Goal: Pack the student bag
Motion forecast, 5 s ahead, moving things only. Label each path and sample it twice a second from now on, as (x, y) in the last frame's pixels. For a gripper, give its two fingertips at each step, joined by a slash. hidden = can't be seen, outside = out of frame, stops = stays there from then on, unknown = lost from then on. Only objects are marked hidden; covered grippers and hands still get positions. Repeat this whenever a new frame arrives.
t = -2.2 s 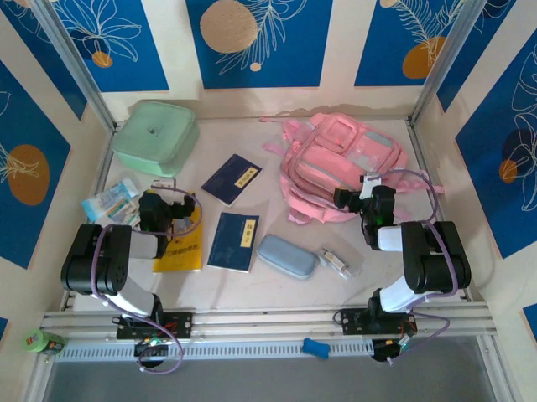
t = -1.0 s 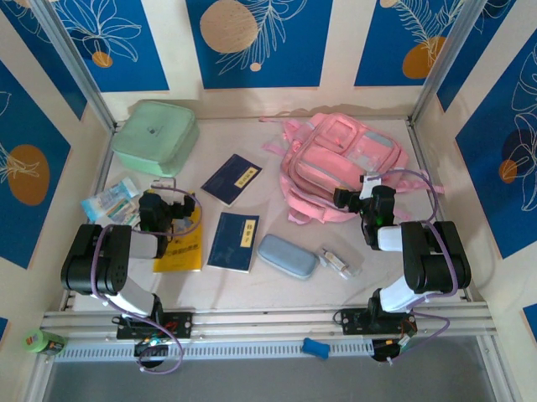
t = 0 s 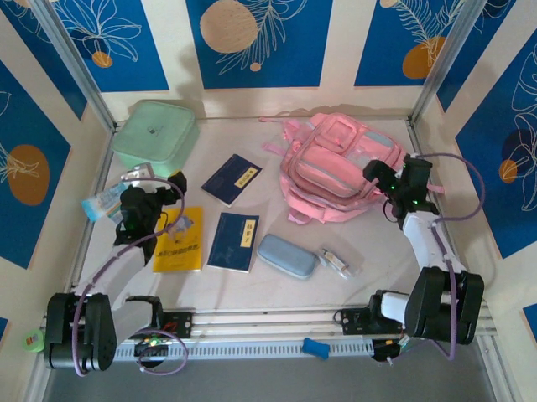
pink backpack: (341, 168) (341, 168) (341, 168) (328, 167) (324, 166) (324, 165) (330, 166) (338, 172) (335, 173) (332, 174) (331, 174)
robot's left gripper: (150, 178)/(177, 172) (181, 190)/(203, 178) (227, 203)/(252, 198) (242, 198)/(267, 194) (250, 200)/(275, 197) (279, 207)/(303, 205) (288, 195)/(312, 195) (269, 181)/(294, 181) (289, 210)/(310, 217) (331, 219)/(346, 227) (332, 217)/(343, 223)
robot's right gripper: (372, 168)/(395, 184) (352, 200)/(369, 220) (346, 205)/(356, 218) (319, 204)/(326, 212) (330, 184)/(343, 201) (356, 192)/(364, 206) (367, 197)/(367, 197) (359, 208)/(360, 209) (358, 207)/(358, 207) (355, 210)/(355, 210) (354, 211)/(354, 212)

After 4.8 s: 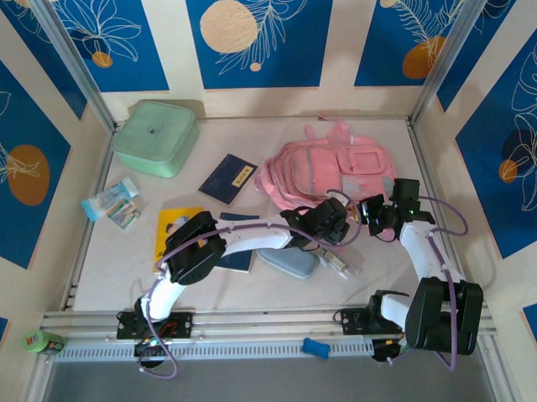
pink backpack: (331, 174) (331, 174) (333, 173) (331, 172) (327, 172) (322, 172) (329, 170) (339, 167) (338, 167) (337, 166) (333, 169)
robot's left gripper: (329, 219)/(342, 226) (336, 216)/(338, 217) (330, 215)/(330, 215) (316, 216)/(317, 216) (323, 217)/(323, 217) (328, 217)/(328, 217) (335, 211)/(335, 211) (314, 206)/(314, 206) (312, 207)/(312, 207) (313, 211)/(313, 211) (311, 212)/(311, 212)
robot's right gripper: (354, 211)/(354, 212) (354, 209)/(354, 210) (360, 205)/(360, 205) (365, 197)/(366, 197) (368, 175)/(373, 192) (333, 202)/(339, 220) (344, 199)/(344, 200) (372, 185)/(372, 186) (355, 186)/(363, 205) (327, 200)/(331, 212) (328, 201)/(328, 202)

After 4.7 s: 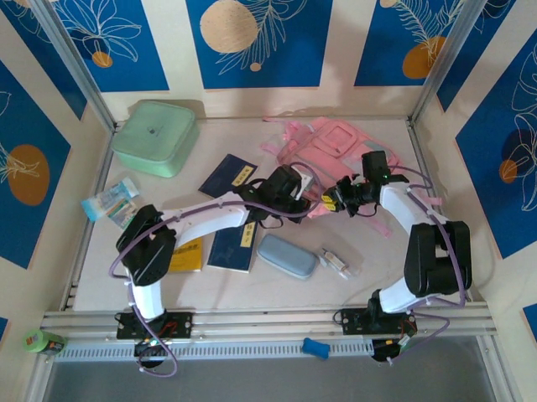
pink backpack: (336, 166) (331, 171) (329, 174) (329, 174) (329, 174) (330, 175) (330, 175) (327, 176) stops
robot's left gripper: (307, 209)/(308, 209) (316, 214)/(316, 214) (301, 213)/(301, 213) (303, 213)/(303, 213) (307, 215)/(307, 215) (302, 218)/(302, 218) (274, 195)/(274, 195) (265, 176)/(265, 176) (251, 180)/(264, 182) (188, 214)/(211, 211) (151, 241)/(176, 225)
robot's right gripper: (324, 200)/(325, 202) (342, 202)/(342, 203) (356, 200)/(358, 203) (329, 210)/(340, 231) (322, 211)/(328, 224) (337, 218)/(337, 218) (345, 218)/(345, 218) (332, 217)/(332, 217) (332, 210)/(343, 224) (287, 239)/(304, 246) (239, 240)/(258, 242)

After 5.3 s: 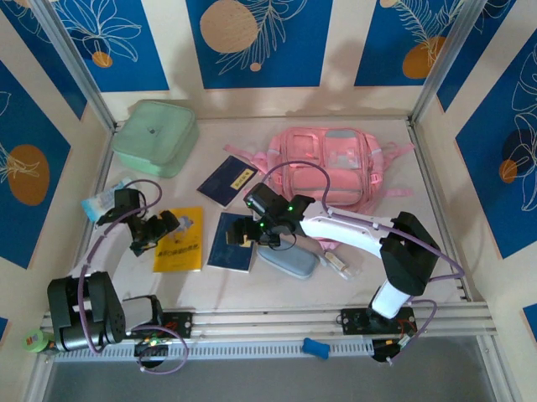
yellow picture book: (179, 240) (188, 242) (195, 244) (195, 244) (195, 244) (194, 244) (193, 244) (193, 243) (193, 243) (193, 240) (203, 224)
blue notebook with yellow label: (233, 242) (238, 239) (242, 236) stops
robot's left gripper: (149, 244)/(173, 227) (159, 250)/(182, 232) (168, 258)/(192, 241) (167, 256)/(189, 240) (171, 259)/(185, 248) (170, 261)/(184, 251) (171, 261)/(183, 253) (171, 262)/(182, 253) (171, 262)/(182, 253) (168, 264)/(183, 251) (149, 236)/(166, 220)
robot's right gripper: (234, 240)/(258, 241) (241, 234)/(269, 235) (237, 236)/(257, 236) (209, 242)/(225, 240) (208, 240)/(225, 239) (204, 242)/(220, 240) (202, 243)/(218, 242) (192, 236)/(208, 237) (198, 241)/(208, 241) (201, 240)/(202, 240) (208, 223)/(208, 223)

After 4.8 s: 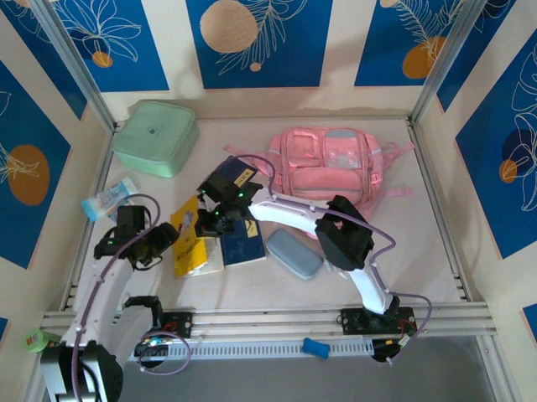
yellow picture book: (194, 238) (216, 204) (240, 172) (251, 163) (252, 162) (250, 162) (247, 166) (252, 164) (262, 162) (268, 163) (294, 161)
robot's left gripper: (156, 251)/(172, 236) (155, 216)/(171, 201) (179, 195)/(185, 181) (210, 183)/(214, 170) (225, 172)/(227, 161) (227, 168)/(228, 159) (232, 170)/(234, 164) (235, 171)/(236, 169) (252, 168)/(253, 167) (252, 169)/(253, 167) (251, 178)/(259, 173)
robot's right gripper: (200, 235)/(200, 235) (222, 195)/(222, 195) (254, 167)/(254, 167) (269, 160)/(269, 160) (268, 159)/(268, 159) (269, 163)/(269, 163) (265, 172)/(265, 172) (271, 176)/(281, 188) (272, 171)/(277, 188) (279, 178)/(280, 180) (295, 180)/(296, 182)

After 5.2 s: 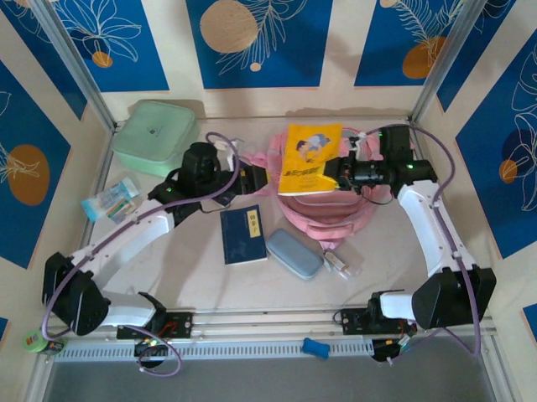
pink backpack: (326, 180) (326, 180) (326, 180) (325, 178) (323, 170) (319, 168) (319, 168) (319, 168) (317, 162) (315, 162) (312, 163)
yellow picture book: (310, 159) (355, 172) (375, 183) (377, 191) (374, 190) (362, 189) (369, 190) (375, 195) (377, 197) (376, 197) (373, 199)
robot's left gripper: (257, 178)/(269, 176) (286, 196)/(300, 209) (304, 195)/(315, 213) (320, 195)/(329, 212) (324, 198)/(325, 198) (301, 186)/(301, 186) (312, 181)/(312, 181) (312, 187)/(319, 198) (315, 184)/(315, 185) (311, 177)/(311, 177) (308, 168)/(308, 168)
robot's right gripper: (317, 174)/(319, 176) (359, 189)/(361, 191) (376, 197)/(377, 200) (376, 203)/(377, 206) (375, 203)/(376, 206) (359, 202)/(360, 205) (371, 205)/(373, 208) (375, 210)/(377, 213) (375, 209)/(377, 212) (375, 209)/(376, 212) (370, 212)/(372, 215)

